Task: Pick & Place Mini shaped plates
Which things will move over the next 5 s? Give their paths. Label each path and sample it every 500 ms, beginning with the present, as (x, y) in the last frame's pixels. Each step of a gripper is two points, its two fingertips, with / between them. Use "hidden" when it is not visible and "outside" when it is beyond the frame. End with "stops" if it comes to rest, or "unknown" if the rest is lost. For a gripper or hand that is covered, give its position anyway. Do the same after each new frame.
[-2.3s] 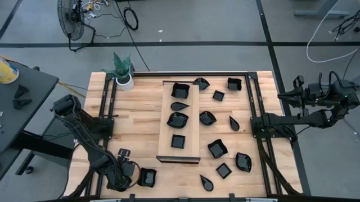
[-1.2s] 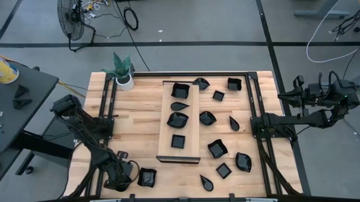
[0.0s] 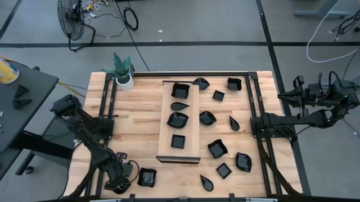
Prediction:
black leaf-shaped mini plate: (118, 183) (116, 185) (130, 169) (144, 154) (157, 137) (164, 122) (172, 114) (176, 112) (177, 115) (178, 118) (178, 119)
robot's left gripper: (121, 178)/(121, 178) (121, 180)/(121, 180) (122, 169)/(122, 169) (138, 145)/(138, 145) (154, 129)/(154, 129) (162, 111)/(162, 111) (169, 105)/(169, 105) (178, 102)/(178, 102) (175, 108)/(175, 108) (175, 111)/(175, 111) (175, 112)/(175, 112)

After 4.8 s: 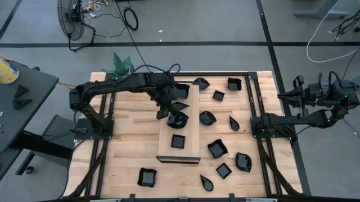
robot's left gripper: (175, 112)/(175, 112) (175, 112)/(174, 112) (175, 109)/(174, 113) (165, 102)/(165, 106) (148, 108)/(149, 114) (137, 119)/(138, 126) (133, 132)/(134, 139) (135, 141)/(137, 148) (134, 151)/(138, 156) (136, 164)/(140, 169) (135, 170)/(141, 174)

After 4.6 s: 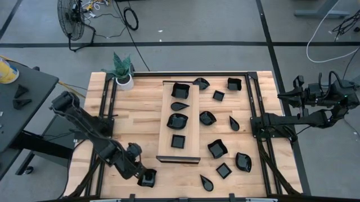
black wavy square mini plate: (147, 177) (147, 177) (147, 177) (147, 178) (148, 178) (145, 177) (138, 166) (139, 144) (147, 119) (155, 95) (164, 77)
robot's left gripper: (136, 165)/(141, 170) (135, 171)/(141, 175) (139, 173)/(145, 176) (141, 173)/(143, 174) (142, 173)/(142, 174) (140, 173)/(140, 173) (131, 161)/(131, 161) (133, 136)/(133, 136) (139, 109)/(139, 109) (153, 87)/(153, 87) (160, 69)/(160, 69)

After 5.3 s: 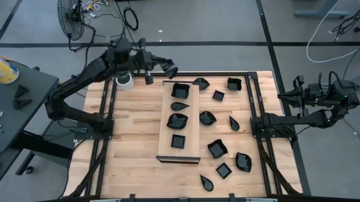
black wavy square mini plate: (169, 69) (173, 72) (177, 74) (178, 79) (179, 84) (181, 87) (182, 89) stops
robot's left gripper: (164, 59)/(164, 60) (172, 65)/(172, 65) (174, 68)/(174, 68) (170, 78)/(170, 78) (175, 80)/(175, 80) (177, 84)/(177, 84) (176, 85)/(177, 85) (176, 85)/(178, 85) (173, 84)/(176, 84) (165, 76)/(167, 77) (155, 86)/(155, 86)

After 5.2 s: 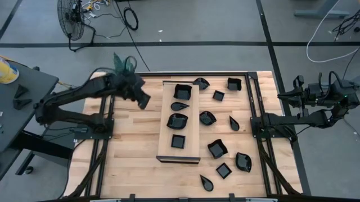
robot's left gripper: (151, 97)/(151, 97) (149, 110)/(149, 110) (151, 115)/(151, 115) (153, 126)/(153, 126) (146, 136)/(146, 136) (145, 134)/(145, 135) (145, 130)/(145, 130) (145, 129)/(145, 129) (144, 127)/(144, 127) (141, 121)/(141, 121) (140, 120)/(140, 120)

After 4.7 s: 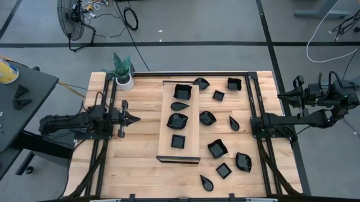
robot's left gripper: (140, 120)/(140, 120) (140, 120)/(140, 120) (140, 120)/(140, 120) (140, 120)/(140, 120) (140, 120)/(140, 120) (140, 119)/(140, 119) (130, 109)/(130, 109) (96, 108)/(96, 109) (76, 103)/(76, 104) stops

